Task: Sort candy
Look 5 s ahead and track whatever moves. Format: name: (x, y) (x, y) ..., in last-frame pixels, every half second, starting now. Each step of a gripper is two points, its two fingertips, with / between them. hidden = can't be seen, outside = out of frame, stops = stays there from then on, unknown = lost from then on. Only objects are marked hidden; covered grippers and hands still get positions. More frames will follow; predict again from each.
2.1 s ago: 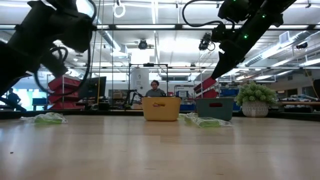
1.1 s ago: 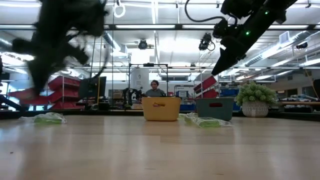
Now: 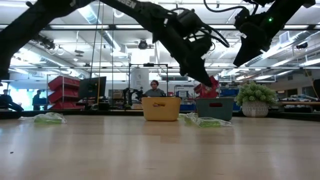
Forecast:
red candy packet: (206, 88) (210, 91) (210, 93) stops
robot's left gripper: (210, 84)/(210, 84) (212, 89)/(213, 89) (212, 88)/(216, 87) (205, 76)/(205, 76) (203, 65)/(203, 65) (158, 49)/(158, 49) (135, 57)/(135, 57) (129, 58)/(129, 58) (127, 60)/(127, 60) (127, 60)/(127, 60) (129, 57)/(129, 57)
robot's right gripper: (235, 64)/(237, 65) (235, 64)/(237, 65) (235, 64)/(238, 65) (225, 64)/(226, 65) (219, 72)/(219, 72) (210, 68)/(210, 69) (188, 68)/(189, 68) (180, 91)/(181, 91) (184, 110)/(185, 109) (183, 115)/(184, 114) (182, 115)/(182, 115)

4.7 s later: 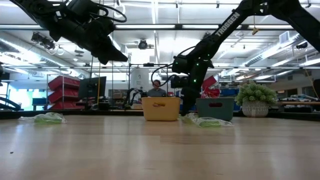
small green wrapped candy: (183, 118) (179, 105) (167, 57) (161, 44) (160, 41) (159, 40) (140, 41) hidden hidden hidden hidden
robot's left gripper: (127, 60)/(127, 60) (131, 53)/(131, 53) (137, 36)/(137, 33) (145, 43)/(146, 30) (156, 42)/(158, 31) (156, 37)/(156, 37) (138, 36)/(138, 36) (89, 35)/(89, 35) outside outside outside
robot's right gripper: (182, 116)/(183, 116) (181, 105)/(181, 105) (170, 57)/(170, 57) (163, 42)/(163, 42) (163, 42)/(163, 42) (164, 40)/(165, 40) (187, 24)/(189, 24) (191, 44)/(193, 44) (192, 48)/(194, 48) stops

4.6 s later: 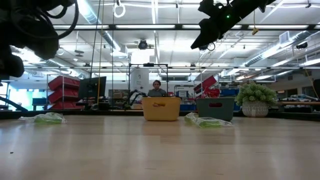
green candy in clear wrapper: (45, 119) (45, 119) (45, 119) (45, 119) (45, 119) (45, 119) (45, 119) (45, 120) (61, 100) (51, 76) (1, 59)
robot's left gripper: outside outside (9, 71)/(6, 66) (20, 73)/(7, 59) (67, 81)/(66, 77) (59, 110)/(55, 109) (52, 117)/(48, 116) (55, 117)/(51, 114) (64, 116)/(64, 116) (68, 63)/(68, 63) outside

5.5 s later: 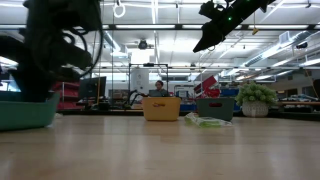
green candy in clear wrapper: (50, 116) (50, 116) (50, 116) (50, 116) (50, 116) (50, 116) (55, 116) (61, 116) (92, 92) (112, 92) hidden
teal plastic bin: (24, 111) (94, 109) (106, 109) (109, 109) stops
robot's left gripper: (32, 113)/(32, 113) (116, 103)/(116, 103) (114, 104)/(114, 104) (110, 92)/(110, 93) (74, 88)/(76, 89) (49, 102)/(51, 103) (43, 114)/(48, 115) (59, 117)/(60, 117) (89, 90)/(89, 90) (116, 89)/(116, 88) (116, 90)/(118, 89)

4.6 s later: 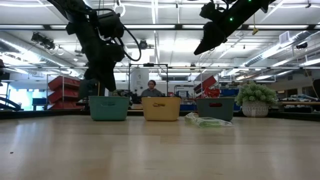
green candy in clear wrapper: (192, 116) (192, 116) (192, 116) (192, 116) (193, 116) (190, 100) (140, 63) (127, 80) (114, 97) (109, 104) (109, 104)
robot's left gripper: (113, 91)/(114, 90) (126, 85)/(127, 84) (142, 62)/(143, 62) (140, 63)/(140, 63) (127, 59)/(127, 59) (119, 54)/(119, 54) (117, 51)/(117, 51) (115, 46)/(115, 46) (115, 47)/(115, 47) (115, 48)/(115, 48) (118, 50)/(118, 50)
robot's right gripper: (195, 54)/(197, 54) (189, 53)/(194, 54) (187, 85)/(193, 86) (190, 108)/(196, 109) (191, 114)/(195, 115) (188, 101)/(188, 101) (142, 60)/(142, 60) (124, 72)/(124, 72) (117, 85)/(118, 86) (115, 74)/(120, 78) (178, 70)/(178, 71)

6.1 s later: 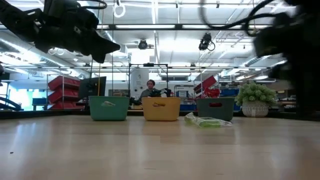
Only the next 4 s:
red candy packet: (211, 94) (211, 94) (211, 94) hidden hidden hidden hidden (190, 96) (190, 96)
green candy in clear wrapper: (195, 120) (195, 120) (190, 119) (173, 119) (160, 119) (155, 119) (150, 119) stops
green candy in clear wrapper: (213, 123) (211, 123) (187, 123) stops
dark green plastic bin: (215, 109) (215, 109) (215, 109) (208, 109) (204, 109) (202, 109) (200, 109) stops
robot's left gripper: (120, 48)/(120, 48) (123, 61)/(123, 61) (126, 71)/(126, 71) (125, 75)/(125, 75) (125, 75)/(125, 75) (124, 76)/(123, 75) (128, 76)/(126, 73) (145, 100)/(146, 93) (153, 119)/(155, 115)
robot's right gripper: (319, 112)/(311, 112) (228, 125)/(228, 125) (183, 113)/(183, 113) (195, 122)/(195, 122) (160, 99)/(161, 99) (202, 110)/(202, 110) (214, 98)/(214, 98) (215, 88)/(215, 87) (216, 88)/(216, 88)

